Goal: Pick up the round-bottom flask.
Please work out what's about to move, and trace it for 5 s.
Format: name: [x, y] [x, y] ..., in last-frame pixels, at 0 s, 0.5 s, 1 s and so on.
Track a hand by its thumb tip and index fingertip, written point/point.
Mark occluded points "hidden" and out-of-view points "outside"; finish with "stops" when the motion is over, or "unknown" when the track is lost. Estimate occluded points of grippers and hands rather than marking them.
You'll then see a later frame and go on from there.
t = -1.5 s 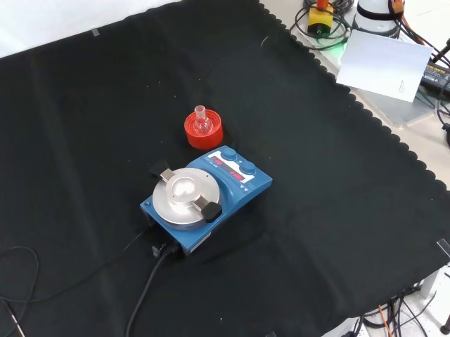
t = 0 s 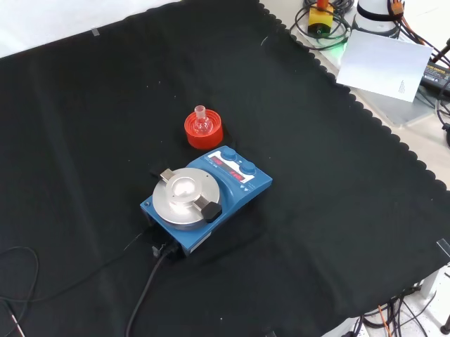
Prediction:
white five-fingered robot hand: outside [209, 20]/[167, 12] [202, 56]/[164, 49] [202, 70]/[165, 63] [204, 77]/[168, 70] [216, 96]/[182, 91] [222, 104]/[190, 99] [224, 112]/[193, 106] [217, 107]/[186, 99] [214, 112]/[185, 105] [214, 114]/[185, 107]

